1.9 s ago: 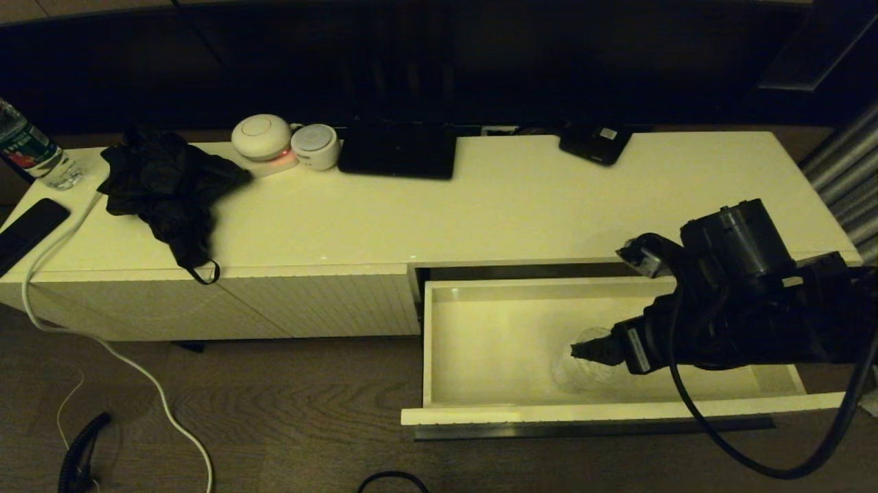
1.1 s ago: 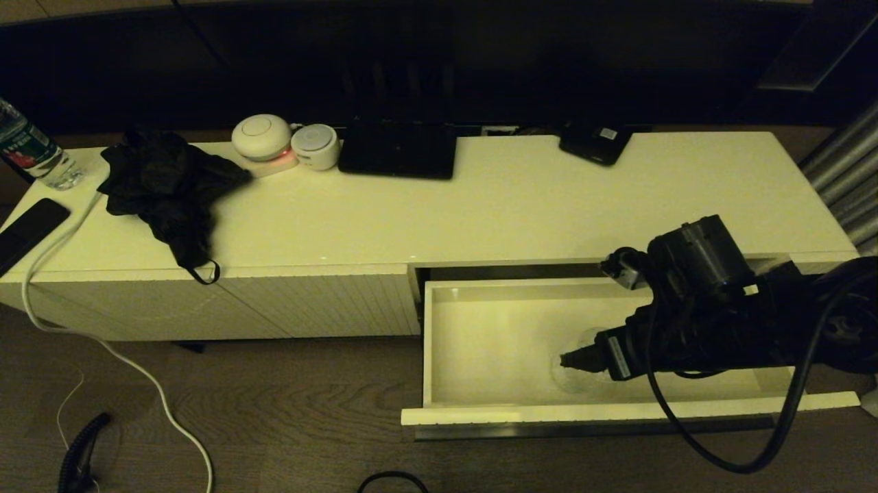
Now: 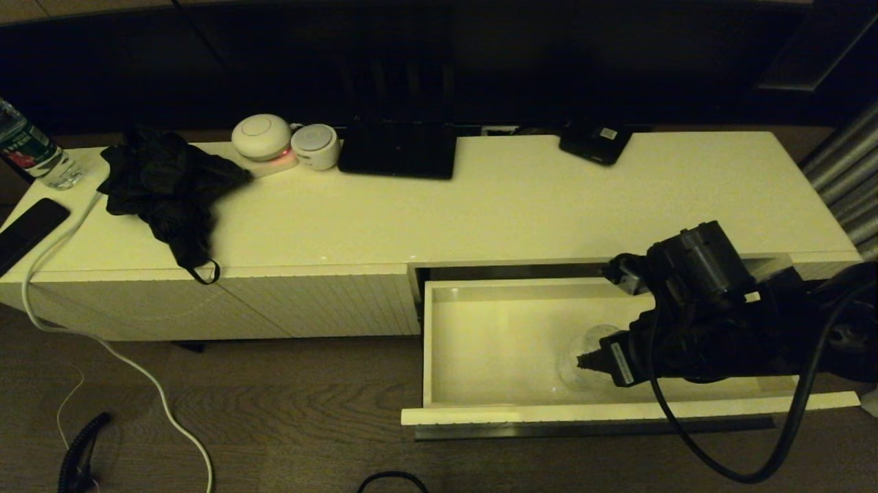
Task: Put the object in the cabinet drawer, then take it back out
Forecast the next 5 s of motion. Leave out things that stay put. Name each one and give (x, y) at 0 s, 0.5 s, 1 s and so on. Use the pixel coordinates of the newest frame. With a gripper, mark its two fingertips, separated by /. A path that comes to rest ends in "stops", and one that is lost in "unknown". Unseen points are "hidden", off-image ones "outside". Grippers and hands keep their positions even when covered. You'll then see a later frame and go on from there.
clear plastic water bottle: (604, 356) (625, 347) (671, 337) hidden hidden hidden hidden (712, 360) stops
robot's right gripper: (580, 358)/(618, 346) (600, 352)/(637, 337) (651, 343)/(684, 316) (680, 366)/(708, 333) (661, 368)/(692, 329) (651, 371)/(691, 320) (641, 364)/(687, 309) (663, 328)/(726, 271) (726, 312)/(809, 254) (759, 313)/(860, 266) (717, 315)/(823, 304)

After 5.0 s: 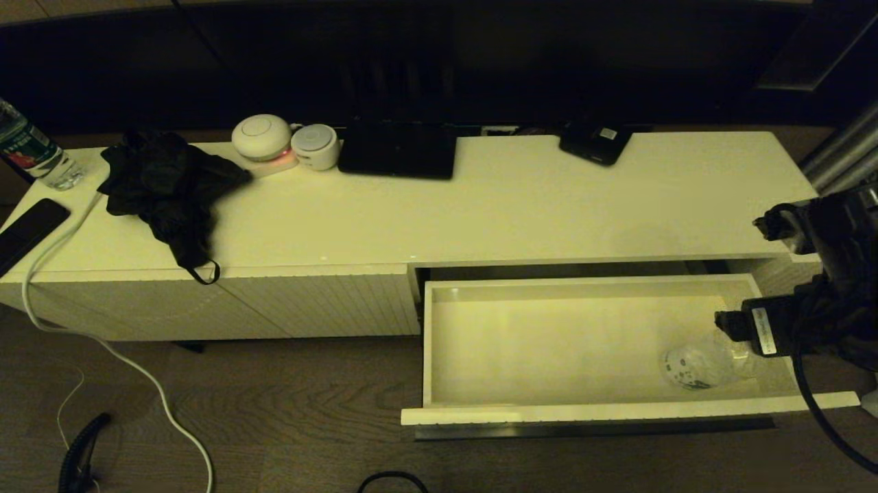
clear plastic water bottle: (715, 359) (715, 359) (715, 359) (715, 359) (715, 359) (713, 362) (713, 365) (691, 357) hidden hidden hidden
robot's right gripper: (717, 315)/(823, 304) (718, 344)/(824, 353) (693, 350)/(790, 370) (690, 340)/(781, 366) (689, 325)/(776, 348) (712, 334)/(761, 346) (712, 342)/(757, 351) (684, 331)/(729, 330) (654, 342)/(696, 334) (622, 346)/(661, 335) (604, 349)/(611, 346)

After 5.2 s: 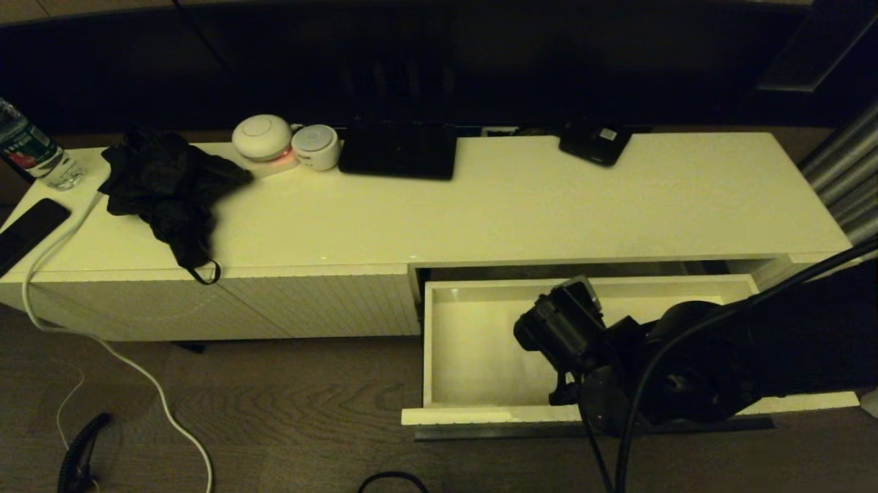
clear plastic water bottle: hidden hidden (661, 374) (661, 374) (661, 374) (661, 374) (661, 374) (661, 374) (661, 374) (656, 359) (648, 327)
white drawer with dark handle: (604, 353) (604, 353) (604, 353) (604, 353) (604, 353) (604, 353) (604, 353) (604, 353) (604, 353) (603, 344) (602, 331)
robot's right gripper: (602, 346)/(603, 346) (603, 335)/(605, 334) (646, 355)/(648, 355) (693, 455)/(695, 453) outside outside outside (632, 468)/(633, 467) (614, 441)/(615, 440) (608, 409)/(610, 409) (604, 394)/(606, 394)

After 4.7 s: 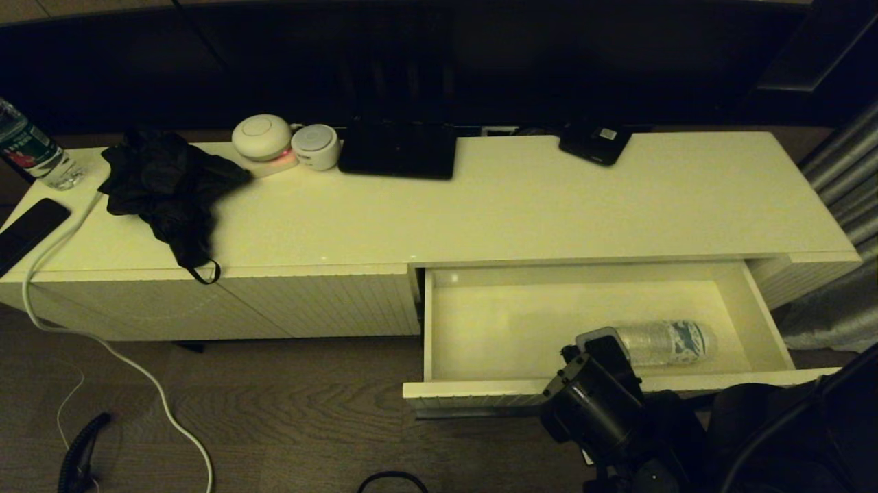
clear plastic water bottle: (652, 344) (644, 313) (642, 310) (641, 308) (638, 294) (635, 283) (632, 273) hidden hidden hidden hidden
white drawer with dark handle: (602, 334) (601, 329) (598, 315) (596, 300) (594, 288) (592, 279) (589, 270) (587, 260) stops
robot's right gripper: (607, 399)/(609, 399) (606, 385)/(608, 385) (600, 362)/(601, 362) (594, 339)/(595, 339) (590, 325)/(592, 325) (592, 307)/(593, 307) (595, 294)/(596, 295) (586, 283)/(588, 283) (585, 273)/(587, 273) (591, 269)/(592, 270) (670, 303)/(672, 303)

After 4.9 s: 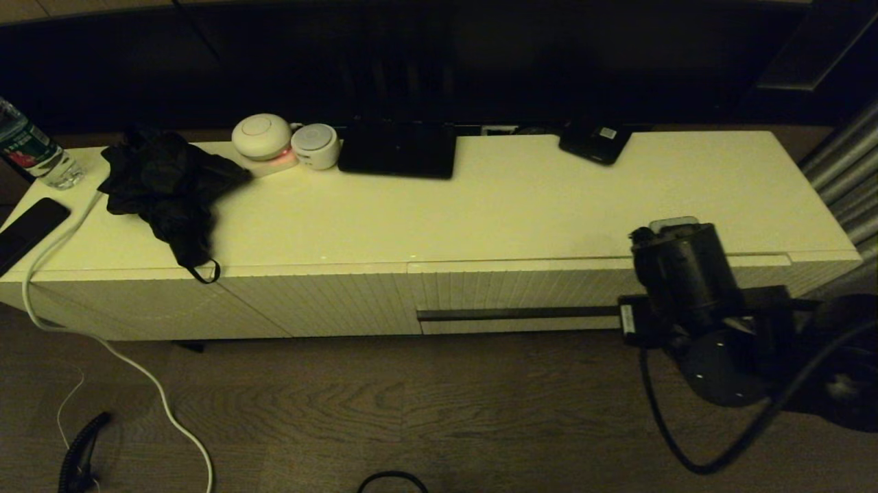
robot's right gripper: (652, 294)/(654, 294) (822, 378)/(824, 377) outside outside (795, 396)/(794, 394) (682, 349)/(682, 347) (645, 363)/(645, 362) (629, 380)/(627, 366) (625, 402)/(616, 353) (618, 402)/(608, 342) (612, 388)/(605, 328)

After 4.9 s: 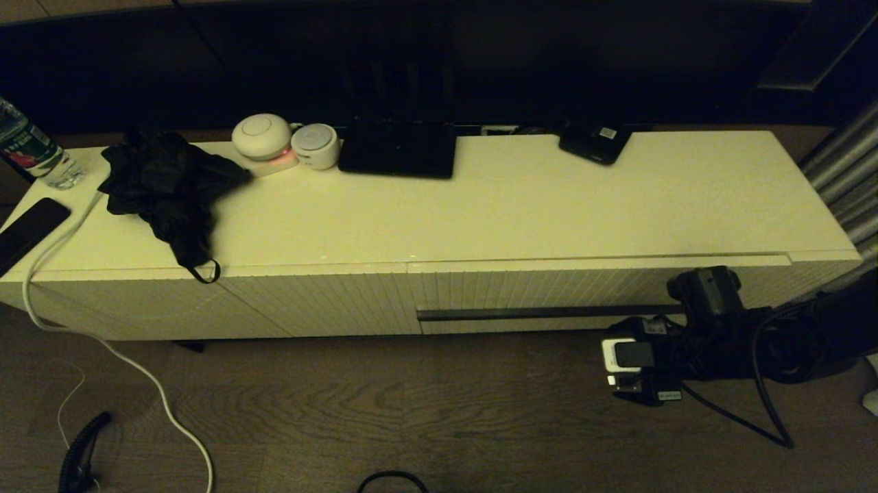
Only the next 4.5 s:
white drawer with dark handle: (586, 253) (586, 253) (586, 253) (586, 253) (586, 253) (587, 257) (590, 270) (594, 290) stops
robot's right gripper: (614, 391)/(606, 331) (607, 379)/(601, 320) (607, 364)/(603, 307) (604, 356)/(602, 301) (604, 360)/(601, 306) (608, 376)/(603, 319) (620, 418)/(609, 354) (640, 439)/(624, 367) (699, 435)/(682, 365) (736, 377)/(736, 375)

